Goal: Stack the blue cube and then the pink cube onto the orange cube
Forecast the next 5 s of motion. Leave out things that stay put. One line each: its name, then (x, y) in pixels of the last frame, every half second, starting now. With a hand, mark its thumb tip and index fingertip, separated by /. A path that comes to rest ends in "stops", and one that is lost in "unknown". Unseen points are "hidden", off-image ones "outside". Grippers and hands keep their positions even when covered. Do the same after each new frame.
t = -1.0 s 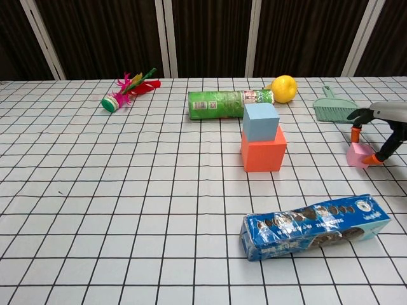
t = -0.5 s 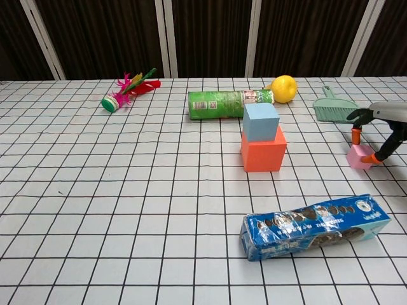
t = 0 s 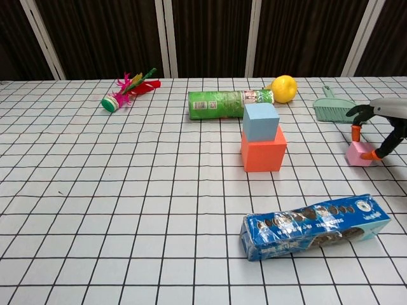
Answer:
pink cube: (360, 154) (364, 131) (359, 87) (323, 73) (292, 81) (273, 89) (263, 95) (260, 100) stops
robot hand with orange fingertips: (361, 156)/(355, 142) (366, 134)/(360, 120) (360, 90)/(353, 74) (324, 74)/(316, 60) (292, 81)/(286, 67) (272, 90)/(267, 76) (261, 96)/(257, 82) (259, 101)/(254, 87) stops

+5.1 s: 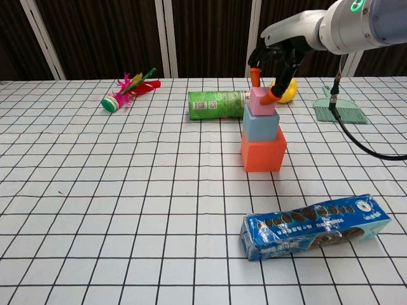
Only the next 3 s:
robot hand with orange fingertips: (261, 102)/(256, 88) (261, 102)/(256, 89) (263, 104)/(255, 87) (288, 112)/(263, 73) (345, 120)/(306, 68) outside outside

